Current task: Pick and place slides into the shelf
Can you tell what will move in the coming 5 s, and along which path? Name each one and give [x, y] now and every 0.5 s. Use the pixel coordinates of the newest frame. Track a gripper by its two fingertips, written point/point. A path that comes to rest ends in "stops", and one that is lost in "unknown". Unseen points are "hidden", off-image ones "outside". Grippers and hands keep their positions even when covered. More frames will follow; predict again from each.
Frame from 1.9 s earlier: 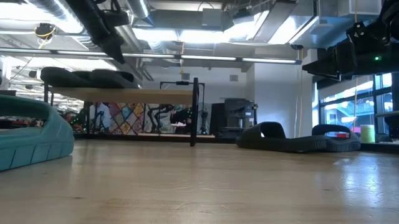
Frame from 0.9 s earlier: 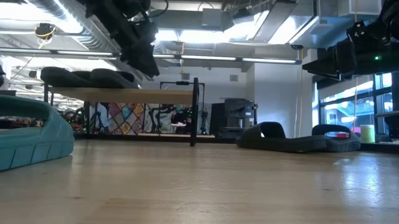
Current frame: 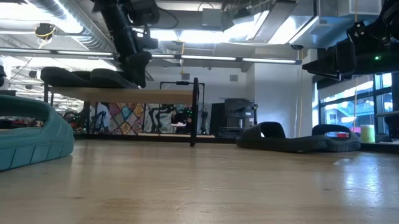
black slide sandal: [107, 79] [104, 79] [101, 79] stops
left gripper: [142, 87]/[145, 87] [135, 89]/[139, 89] [131, 89]/[135, 89] [127, 89]/[131, 89] [134, 78]/[138, 78] [125, 73]/[128, 73] [117, 70]/[120, 70] [113, 73]/[116, 72] [115, 74]/[118, 74] [118, 76]/[120, 76] [116, 78]/[119, 78]

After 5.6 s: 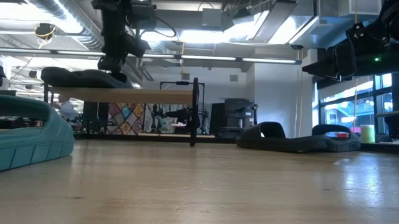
left gripper: [115, 80]/[118, 80] [115, 80]/[118, 80] [113, 79]/[116, 79] [112, 79]/[115, 79] [112, 79]/[115, 79] [111, 78]/[114, 78] [106, 70]/[110, 70] [93, 55]/[97, 55] [46, 30]/[50, 29] outside outside

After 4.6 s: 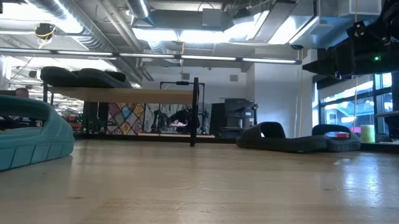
teal slide sandal: hidden hidden hidden hidden hidden hidden [16, 97] [92, 95] [94, 99] [96, 103] [98, 107]
teal slide sandal: [22, 135] [22, 135] [22, 135] [22, 135] [22, 135] [22, 135] [61, 142] [81, 142] stops
left gripper: outside outside outside outside outside outside [35, 84]/[40, 83] [123, 92]/[127, 90] [123, 97]/[127, 95] [123, 101]/[127, 99] [123, 106]/[127, 104]

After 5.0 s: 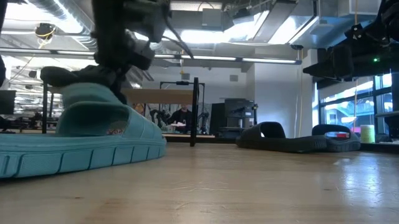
teal slide sandal: [98, 107] [100, 115] [103, 123] [105, 129] [105, 129] [105, 129] [105, 130] [106, 131] stops
left gripper: [123, 106]/[127, 104] [114, 110]/[120, 107] [105, 114]/[114, 111] [96, 118]/[106, 115] [85, 123]/[94, 121] [74, 129]/[81, 127] [71, 132]/[77, 130] [80, 131]/[85, 130] [89, 130]/[94, 129] [105, 105]/[112, 105] [115, 81]/[126, 80]

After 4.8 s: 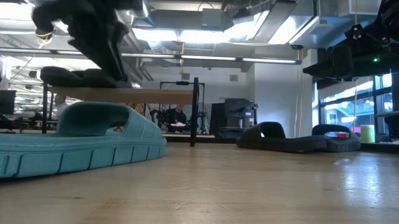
teal slide sandal: [81, 142] [81, 142] [81, 142] [79, 141] [77, 142] [78, 139] [92, 129] [120, 119] [130, 124] [131, 128] [133, 131]
left gripper: [117, 81]/[126, 80] [112, 81]/[127, 80] [106, 82]/[128, 79] [100, 132]/[120, 118] [102, 135]/[118, 121] [107, 130]/[120, 121] [123, 121]/[132, 116] [143, 114]/[148, 112] [144, 117]/[150, 116] [144, 120]/[150, 119] [145, 123]/[150, 121]

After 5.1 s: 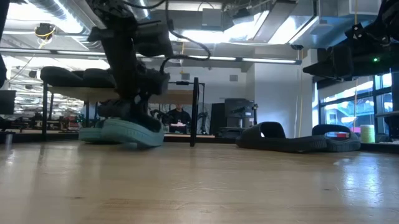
teal slide sandal: [133, 131] [132, 130] [131, 133] [130, 134] [130, 134] [131, 135] [134, 134] [138, 134] [142, 133] stops
left gripper: [145, 124]/[150, 122] [141, 123]/[149, 121] [130, 126]/[148, 122] [121, 116]/[136, 113] [111, 111]/[122, 108] [94, 136]/[109, 131] [104, 139]/[116, 135] [122, 136]/[127, 134] [126, 134]/[130, 133] [128, 133]/[132, 132] [128, 125]/[132, 124]

